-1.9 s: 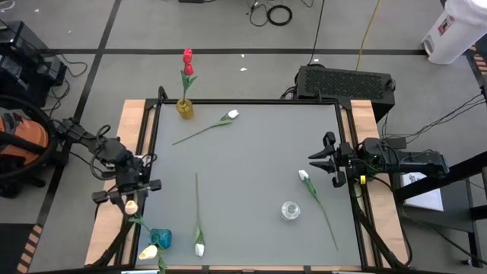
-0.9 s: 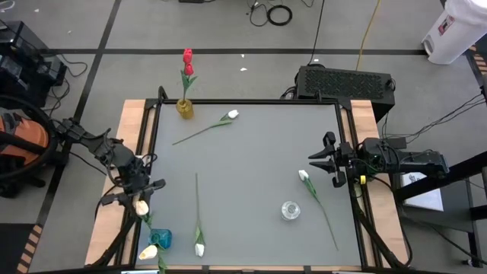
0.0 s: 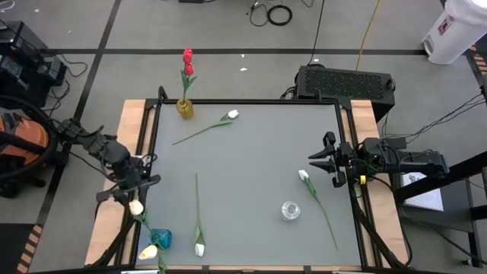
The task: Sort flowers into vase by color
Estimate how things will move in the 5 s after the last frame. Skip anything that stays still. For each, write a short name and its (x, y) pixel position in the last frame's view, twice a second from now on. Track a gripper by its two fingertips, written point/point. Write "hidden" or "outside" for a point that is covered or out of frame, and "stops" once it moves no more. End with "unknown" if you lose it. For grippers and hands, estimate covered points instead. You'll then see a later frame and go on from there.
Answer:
robot's left gripper: (145, 213)/(135, 217) (146, 211)/(137, 215) (162, 198)/(155, 205) (176, 178)/(172, 186) (180, 158)/(179, 166) (178, 142)/(179, 149) (181, 129)/(185, 136) (193, 123)/(198, 130) (206, 121)/(210, 127) (214, 122)/(218, 127) (205, 120)/(209, 125)

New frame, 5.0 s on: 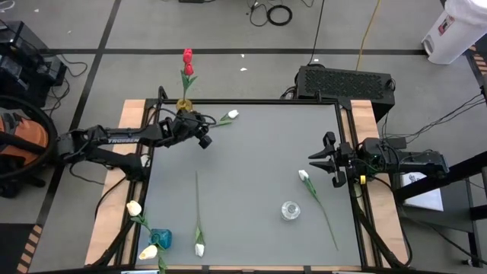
robot's left gripper: (205, 120)/(209, 125) (209, 124)/(213, 129) (210, 127)/(214, 132) (210, 123)/(214, 128) (212, 124)/(217, 128) (214, 120)/(219, 124) (210, 124)/(215, 128) (213, 128)/(218, 132) (215, 128)/(219, 132) (212, 124)/(217, 129) (212, 125)/(216, 128)

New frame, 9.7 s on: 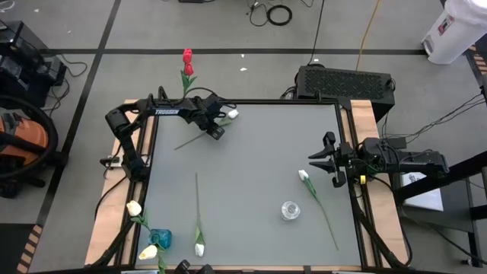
white tulip: (210, 130) (210, 132) (212, 137) (219, 141) (232, 141) (242, 145) (250, 147) (260, 148) (266, 151) stops
robot's left gripper: (210, 128)/(213, 130) (211, 131)/(211, 131) (213, 134)/(213, 134) (218, 139)/(218, 139) (230, 140)/(230, 140) (239, 147)/(239, 147) (247, 147)/(247, 147) (257, 146)/(257, 146) (262, 151)/(262, 151) (266, 153)/(266, 153) (266, 154)/(266, 154)
robot's right gripper: (309, 163)/(309, 159) (309, 163)/(309, 159) (309, 163)/(308, 159) (309, 163)/(308, 159) (309, 163)/(308, 159) (309, 163)/(308, 159) (309, 163)/(308, 159) (310, 163)/(309, 158) (310, 158)/(309, 154) (308, 148)/(308, 144) (295, 151)/(295, 143)

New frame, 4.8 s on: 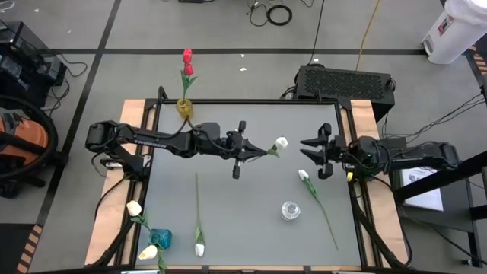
white tulip: (269, 151) (269, 152) (269, 154) (269, 155) (269, 156) (269, 156) (269, 156) (269, 156) (269, 155) (275, 152) (296, 162)
robot's right gripper: (301, 149)/(301, 142) (289, 153)/(289, 144) (271, 158)/(270, 148) (268, 159)/(267, 149) (269, 162)/(268, 152) (269, 161)/(268, 151) (264, 162)/(263, 152) (264, 160)/(264, 153) (264, 155)/(264, 155) (268, 152)/(268, 152) (292, 163)/(292, 163)

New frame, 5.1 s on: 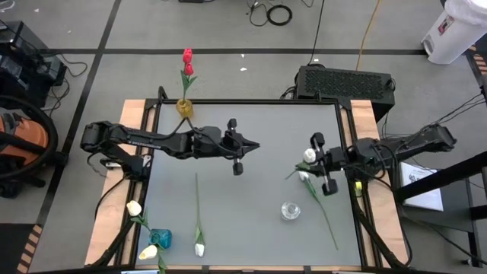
white tulip: (301, 165) (302, 178) (301, 186) (295, 195) (291, 197) (287, 195) (283, 193) stops
robot's right gripper: (296, 166)/(296, 166) (298, 182)/(298, 182) (301, 187)/(301, 186) (293, 196)/(292, 195) (292, 202)/(289, 194) (297, 201)/(293, 190) (308, 185)/(308, 175) (315, 183)/(318, 177) (313, 188)/(318, 182) (311, 192)/(317, 186) (311, 193)/(317, 187)

